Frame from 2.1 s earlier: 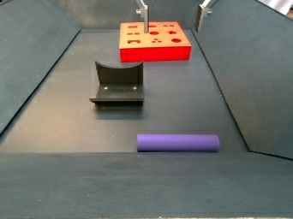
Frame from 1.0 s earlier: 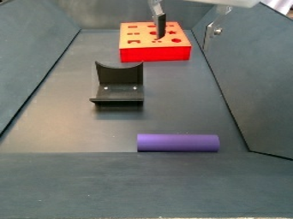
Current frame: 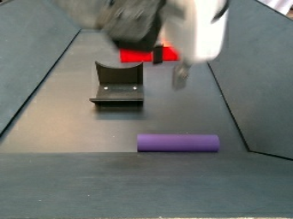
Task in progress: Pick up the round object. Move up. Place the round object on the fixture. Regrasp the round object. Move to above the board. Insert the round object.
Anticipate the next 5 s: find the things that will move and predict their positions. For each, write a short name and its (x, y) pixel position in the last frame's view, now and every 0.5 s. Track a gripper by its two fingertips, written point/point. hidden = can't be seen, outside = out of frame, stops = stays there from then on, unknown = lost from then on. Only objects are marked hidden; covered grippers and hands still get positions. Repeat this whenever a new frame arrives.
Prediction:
purple cylinder: (178, 143) (178, 143) (179, 142) (181, 139) (180, 133) (176, 126) (177, 124) (177, 121) (178, 111) (179, 95) (185, 66)
gripper: (157, 65)/(177, 87) (148, 92)/(154, 119) (156, 106)/(160, 136) (173, 112)/(181, 142) (181, 116)/(190, 145) (182, 122)/(188, 140) (182, 122)/(186, 135) (182, 121)/(186, 134) (183, 108)/(188, 122) (186, 95)/(191, 109) (192, 66)/(199, 78)

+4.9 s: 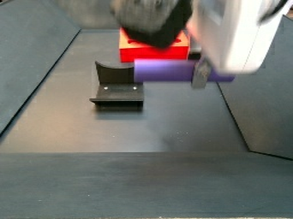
purple cylinder: (184, 70) (187, 46) (147, 11) hidden (118, 0) (112, 22) (116, 25) (118, 45) (120, 65) (119, 68) (119, 68)
gripper: (191, 72)/(197, 85) (188, 48)/(196, 59) (153, 18)/(164, 25) outside/(146, 3) outside/(135, 0) (106, 19)/(124, 23) (107, 19)/(125, 21) (109, 23)/(126, 23) (111, 54)/(126, 54) (111, 62)/(126, 62) (104, 63)/(131, 63)

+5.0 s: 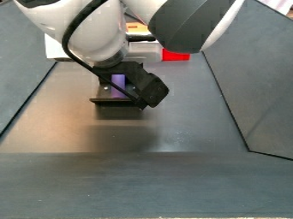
gripper: (104, 63)/(131, 63) (97, 47)/(132, 46) (92, 20)/(131, 19) outside outside outside outside outside outside stops

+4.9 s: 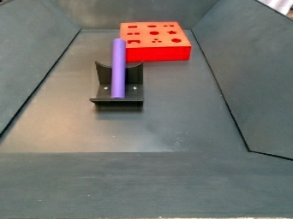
purple cylinder: (119, 68) (119, 68) (119, 68) (120, 68) (120, 57) (119, 34) (120, 10) (133, 5) (147, 0) hidden hidden
gripper: outside (99, 10)/(137, 8) (102, 38)/(137, 34) (110, 55)/(130, 54) (112, 43)/(127, 42) (109, 18)/(126, 17) outside outside outside outside outside

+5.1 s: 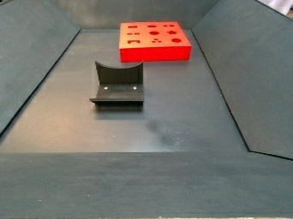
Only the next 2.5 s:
purple cylinder: hidden hidden (157, 3) (157, 7) (157, 12) (157, 16)
gripper: outside outside outside outside (150, 3)/(161, 4) (150, 10)/(160, 11)

